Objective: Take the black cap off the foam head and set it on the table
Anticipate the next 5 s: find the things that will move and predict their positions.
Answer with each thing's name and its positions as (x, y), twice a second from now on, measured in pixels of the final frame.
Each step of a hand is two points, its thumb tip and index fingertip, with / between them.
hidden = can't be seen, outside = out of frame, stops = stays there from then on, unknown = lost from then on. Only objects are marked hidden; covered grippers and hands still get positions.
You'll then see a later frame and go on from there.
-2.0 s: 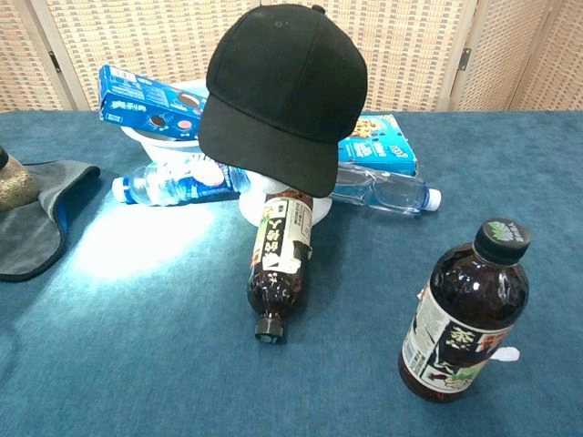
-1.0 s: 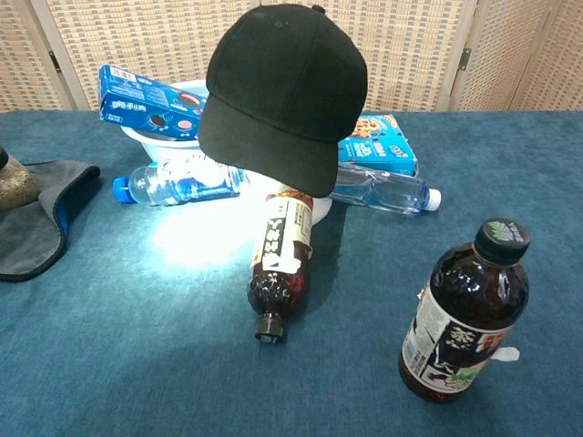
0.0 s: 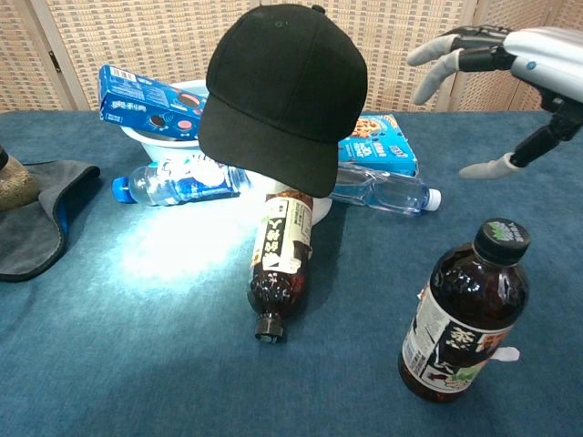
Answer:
black baseball cap: (283, 98) (283, 98) (283, 98) (281, 99) (278, 97) (276, 90) (275, 90) (274, 96) (273, 95) (271, 81) (264, 54)
robot hand: (460, 173)/(415, 102) (412, 190)/(345, 91) (384, 200)/(307, 91) (361, 201)/(282, 95) (339, 197)/(265, 95) (325, 183)/(268, 109) (321, 184)/(259, 99) (319, 193)/(250, 99) (307, 192)/(234, 100) (304, 163)/(268, 128) (302, 111)/(279, 93)

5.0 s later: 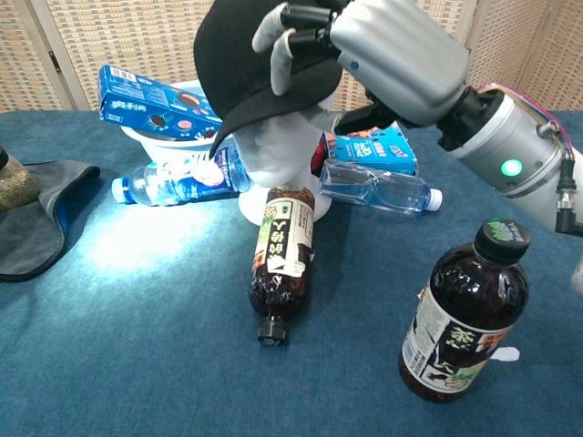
black baseball cap: (264, 54) (233, 102) (220, 62) (234, 21) (353, 7) (419, 17) (467, 54) (474, 110) (473, 159) (481, 182) (490, 188)
robot hand: (302, 111)/(279, 93) (292, 22)/(269, 11) outside outside outside outside outside (553, 34)/(535, 24) (558, 110)/(535, 96) (544, 97)/(574, 37) (561, 98)/(581, 27)

